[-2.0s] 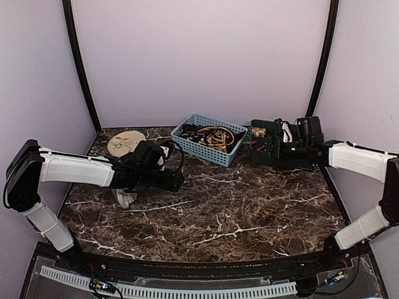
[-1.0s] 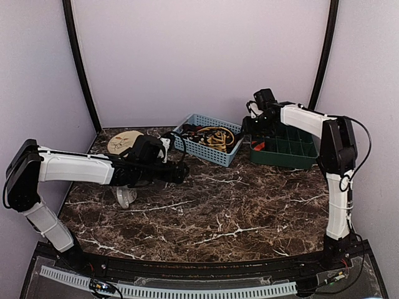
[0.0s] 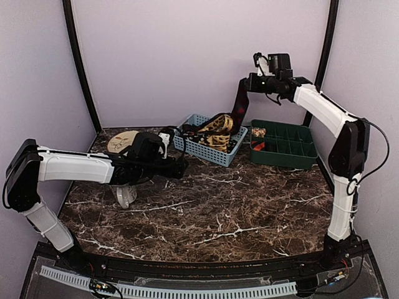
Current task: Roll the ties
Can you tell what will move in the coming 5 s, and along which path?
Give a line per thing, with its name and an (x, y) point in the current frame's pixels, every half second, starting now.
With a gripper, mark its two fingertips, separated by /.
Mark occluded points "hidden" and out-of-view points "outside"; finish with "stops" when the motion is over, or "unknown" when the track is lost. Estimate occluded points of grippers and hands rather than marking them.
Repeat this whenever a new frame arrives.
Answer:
red and navy striped tie: (236, 115) (223, 99) (233, 81) (236, 66) (241, 66) (246, 85) (214, 92) (202, 129) (218, 188) (225, 196) (224, 199)
yellow patterned tie: (216, 131) (219, 139) stops
robot's left gripper: (165, 157)/(187, 164) (171, 122)/(191, 128) (196, 111)/(213, 120) (206, 116)/(219, 126) (213, 114)/(218, 117) (204, 77)/(204, 77) outside (178, 67)/(178, 67) (184, 181)/(184, 181) (178, 193)/(178, 193) (170, 197)/(176, 214)
robot's right gripper: (245, 83)/(245, 83) (240, 49)/(240, 49) (251, 8)/(251, 8) outside outside (288, 13)/(288, 13) (265, 58)/(265, 58) (278, 118)/(278, 118) (307, 163)/(308, 166) (301, 160)/(306, 168) (262, 182)/(267, 186)

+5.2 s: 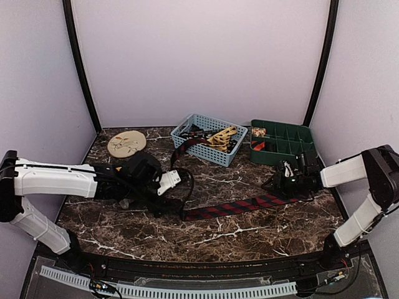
red and navy striped tie: (221, 199) (221, 199) (223, 200) (223, 200) (221, 197) (215, 190) (211, 190) (217, 196) (224, 201) stops
robot's left gripper: (167, 186)/(176, 207) (160, 144)/(175, 156) (174, 138)/(186, 143) (176, 143)/(186, 149) (181, 153)/(181, 154) (151, 75)/(151, 75) (148, 73)/(148, 73) (209, 168)/(209, 168) (193, 153)/(193, 153) (163, 185)/(163, 185) (160, 176)/(160, 176)
robot's right gripper: (262, 187)/(268, 191) (276, 186)/(281, 190) (283, 185)/(288, 189) (277, 179)/(282, 183) (277, 178)/(281, 182) (275, 172)/(278, 175) (267, 160)/(271, 164) (249, 143)/(254, 148) (245, 160)/(249, 162) (197, 193)/(204, 187) (169, 213)/(174, 204)

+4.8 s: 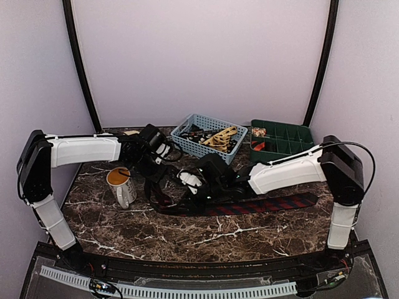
red and navy striped tie: (223, 202) (223, 202) (220, 206) (218, 210) (221, 209) (223, 208) (223, 208) (220, 201) (215, 195) stops
robot's left gripper: (160, 177)/(160, 177) (160, 174)/(160, 174) (161, 177)/(162, 177) (147, 163)/(155, 172) (159, 172)/(167, 185) (175, 194)/(182, 203) (177, 205)/(185, 214) (168, 200)/(168, 200) (174, 154)/(174, 155) (202, 172)/(202, 173) (206, 171)/(206, 172)
robot's right gripper: (176, 208)/(182, 200) (169, 212)/(170, 208) (176, 179)/(176, 179) (188, 181)/(188, 181) (184, 176)/(185, 175) (211, 174)/(218, 170) (228, 204)/(232, 204) (242, 196)/(245, 196) (240, 176)/(248, 177) (231, 158)/(233, 154) (204, 171)/(203, 166)

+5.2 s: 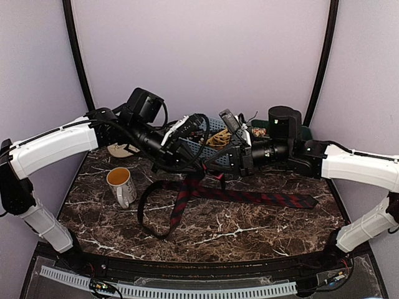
red and navy striped tie: (217, 197) (225, 193) (236, 193) (240, 192) (231, 186) (227, 189) (225, 191) (225, 192) (225, 192) (223, 192) (201, 193)
robot's left gripper: (204, 171)/(204, 172) (181, 183)/(183, 200) (167, 207)/(172, 223) (186, 207)/(186, 211) (155, 177)/(155, 177) (147, 182)/(147, 182) (138, 158)/(144, 168) (168, 125)/(177, 143) (250, 174)/(248, 191) (240, 185)/(240, 192) (198, 188)/(199, 194)
robot's right gripper: (204, 164)/(204, 164) (235, 141)/(235, 141) (248, 141)/(248, 141) (254, 146)/(254, 146) (268, 160)/(268, 160) (251, 185)/(251, 185) (230, 186)/(232, 185) (246, 176)/(256, 175) (273, 187)/(276, 188) (273, 193)/(274, 193) (271, 196)/(272, 196)

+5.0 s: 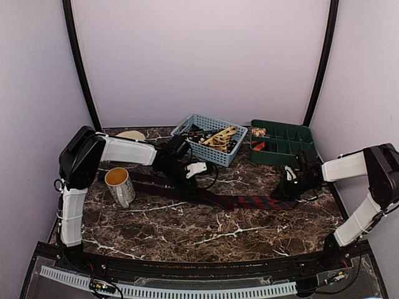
robot's left gripper: (198, 188)/(199, 194) (196, 186)/(198, 199) (217, 194)/(216, 206) (214, 205)/(213, 210) (213, 195)/(213, 199) (212, 202)/(213, 204) (217, 205)/(217, 206) (221, 205)/(222, 205) (229, 208)/(230, 208) stops
robot's right gripper: (271, 196)/(272, 196) (266, 186)/(267, 186) (254, 189)/(255, 189) (250, 198)/(251, 198) (251, 200)/(251, 200) (251, 200)/(251, 200) (251, 200)/(251, 200) (251, 201)/(251, 201) (251, 201)/(252, 201) (253, 191)/(255, 192) (253, 208)/(253, 208)

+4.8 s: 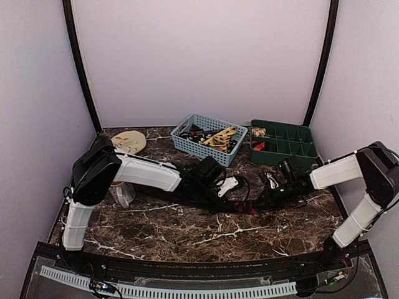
red and navy striped tie: (203, 197) (206, 198) (207, 199) (207, 199) (208, 199) (208, 200) (208, 201) (210, 200) (210, 200) (212, 199) (213, 197)
robot's left gripper: (230, 208)/(230, 209) (235, 210)/(236, 212) (235, 210)/(236, 212) (236, 210)/(237, 212) (236, 210)/(237, 212) (236, 210)/(237, 212) (236, 209)/(238, 212) (236, 209)/(238, 212) (234, 204)/(239, 217) (216, 184)/(221, 204) (210, 184)/(213, 204)
robot's right gripper: (253, 206)/(253, 206) (253, 208)/(253, 208) (250, 199)/(253, 200) (246, 203)/(250, 205) (247, 203)/(252, 206) (245, 205)/(248, 207) (248, 204)/(249, 205) (248, 203)/(248, 203) (253, 200)/(253, 200) (269, 206)/(269, 206) (273, 204)/(273, 204)

